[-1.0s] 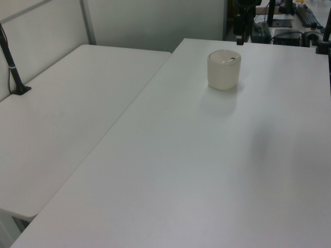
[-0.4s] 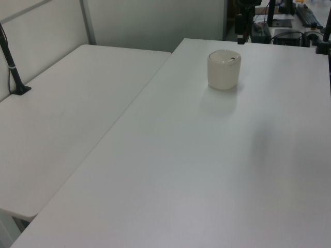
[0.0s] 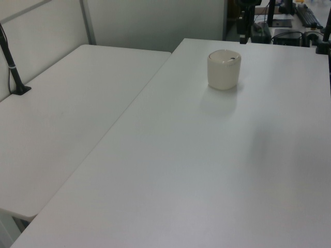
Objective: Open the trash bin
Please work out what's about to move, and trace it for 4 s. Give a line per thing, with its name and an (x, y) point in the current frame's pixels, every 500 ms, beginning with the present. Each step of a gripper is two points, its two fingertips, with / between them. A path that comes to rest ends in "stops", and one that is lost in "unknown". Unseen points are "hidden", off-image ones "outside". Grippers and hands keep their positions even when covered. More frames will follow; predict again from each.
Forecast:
cream trash bin lid: (224, 56) (224, 56) (224, 56) (224, 56) (224, 56) (224, 56) (224, 56) (223, 53) (219, 46)
gripper: (247, 37)/(243, 44) (245, 41)/(245, 41) (244, 41)/(244, 41) (241, 31)/(241, 31) (236, 37)/(236, 37) (232, 50)/(232, 50) (232, 58)/(232, 58) (231, 56)/(231, 56) (230, 41)/(230, 42)

